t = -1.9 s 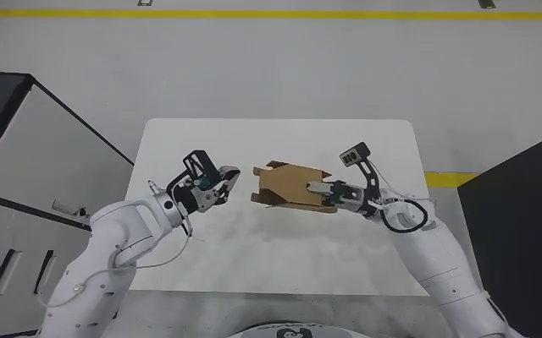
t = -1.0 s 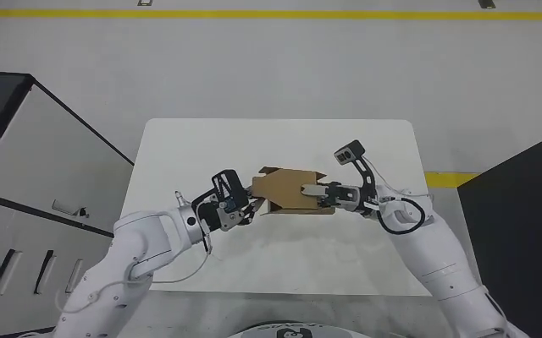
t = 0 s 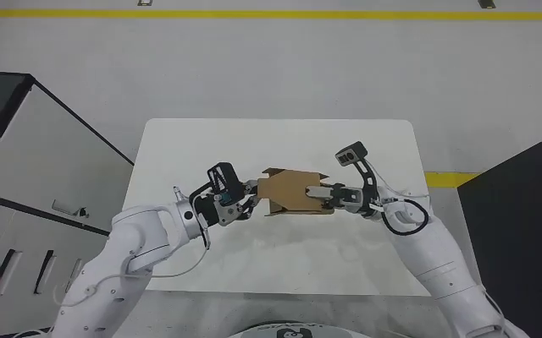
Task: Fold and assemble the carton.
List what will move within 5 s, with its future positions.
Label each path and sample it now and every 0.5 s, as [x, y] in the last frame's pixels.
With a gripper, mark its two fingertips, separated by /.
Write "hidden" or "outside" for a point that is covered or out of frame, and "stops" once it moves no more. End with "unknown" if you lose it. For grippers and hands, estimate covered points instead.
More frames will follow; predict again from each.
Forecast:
brown cardboard carton: [296, 192] [307, 188] [315, 186] [321, 183] [312, 180] [305, 179] [303, 185] [301, 191] [300, 195] stops
robot's left gripper: [268, 187]/[268, 187] [262, 181]/[262, 182] [255, 173]/[255, 174] [261, 176]/[261, 177] [259, 178]/[260, 179] [276, 188]/[276, 188] [279, 190]/[279, 190] [285, 198]/[286, 199] stops
robot's right gripper: [303, 194]/[303, 194] [318, 191]/[318, 191] [335, 186]/[334, 186] [342, 179]/[341, 180] [334, 179]/[333, 179] [310, 175]/[309, 176] [307, 187]/[307, 188] [308, 193]/[308, 193] [310, 194]/[310, 194] [309, 197]/[309, 197] [307, 198]/[306, 198]

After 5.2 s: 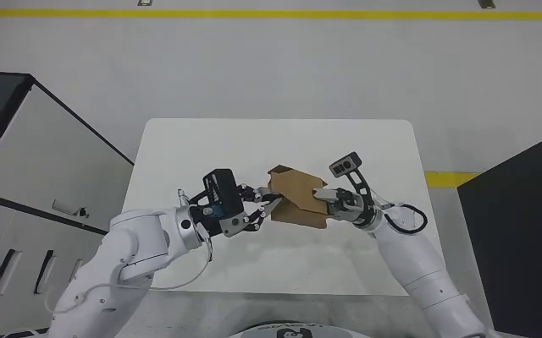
brown cardboard carton: [299, 198] [301, 198] [304, 200] [304, 206] [300, 208] [301, 209] [296, 215] [299, 212] stops
robot's left gripper: [284, 195]/[284, 195] [285, 194]/[285, 194] [272, 179]/[272, 179] [264, 166]/[264, 167] [273, 177]/[274, 177] [281, 190]/[281, 191] [282, 195]/[282, 196] [273, 183]/[273, 184] [281, 189]/[281, 189] [285, 194]/[285, 195] [280, 189]/[280, 190]
robot's right gripper: [309, 196]/[308, 196] [310, 195]/[309, 196] [317, 196]/[317, 196] [316, 198]/[316, 198] [311, 198]/[310, 199] [309, 199]/[309, 199] [302, 204]/[301, 205] [308, 198]/[307, 199] [309, 196]/[308, 197] [308, 198]/[308, 199] [308, 202]/[308, 203]

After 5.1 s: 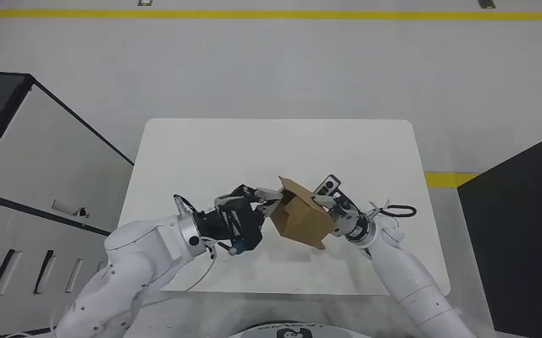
robot's left gripper: [283, 192]/[283, 193] [288, 196]/[288, 197] [287, 196]/[287, 196] [292, 201]/[292, 202] [295, 205]/[295, 205] [296, 206]/[296, 207] [297, 209]/[297, 210] [292, 202]/[292, 202] [290, 197]/[290, 198] [297, 206]/[297, 206] [299, 206]/[299, 206]

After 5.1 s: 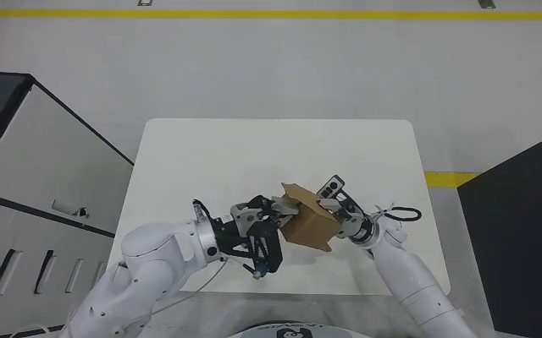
robot's left gripper: [297, 205]/[298, 205] [299, 207]/[299, 207] [299, 210]/[299, 211] [295, 212]/[295, 212] [286, 203]/[286, 204] [288, 207]/[289, 208] [295, 211]/[295, 212] [294, 206]/[294, 207] [294, 204]/[295, 205] [297, 208]/[297, 209] [297, 211]/[297, 211]

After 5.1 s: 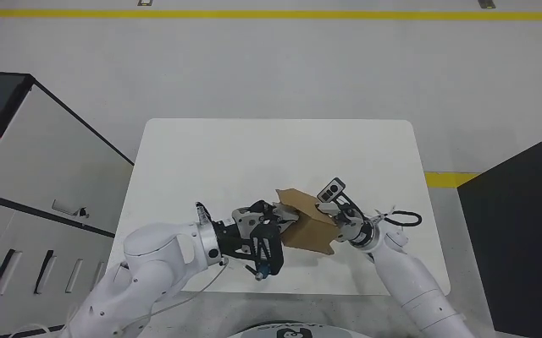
robot's left gripper: [297, 211]/[298, 211] [293, 205]/[293, 206] [291, 204]/[292, 204] [290, 207]/[290, 208] [288, 201]/[288, 202] [295, 210]/[295, 211] [293, 204]/[293, 205] [298, 211]/[298, 212] [297, 206]/[297, 207] [295, 204]/[295, 204] [293, 203]/[293, 203]

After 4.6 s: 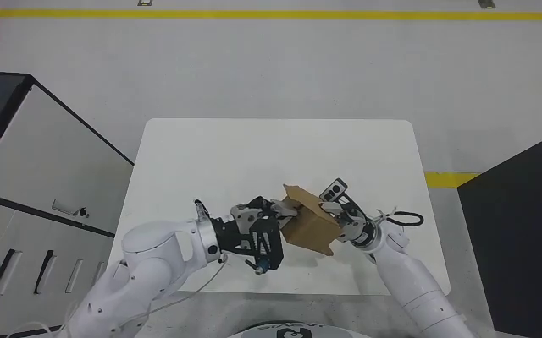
brown cardboard carton: [310, 221] [309, 219] [309, 212] [307, 213] [307, 214] [311, 214] [314, 213] [314, 208] stops
robot's left gripper: [296, 207]/[296, 208] [291, 200]/[291, 201] [271, 169]/[271, 170] [284, 180]/[284, 181] [285, 189]/[285, 189] [294, 201]/[294, 201] [293, 199]/[293, 200] [293, 199]/[293, 200] [294, 199]/[294, 199] [301, 202]/[301, 203] [305, 204]/[305, 204]
robot's right gripper: [316, 210]/[315, 211] [317, 208]/[316, 208] [319, 202]/[319, 202] [311, 204]/[310, 204] [313, 204]/[312, 205] [319, 206]/[319, 206] [322, 205]/[321, 206] [327, 203]/[326, 203] stops

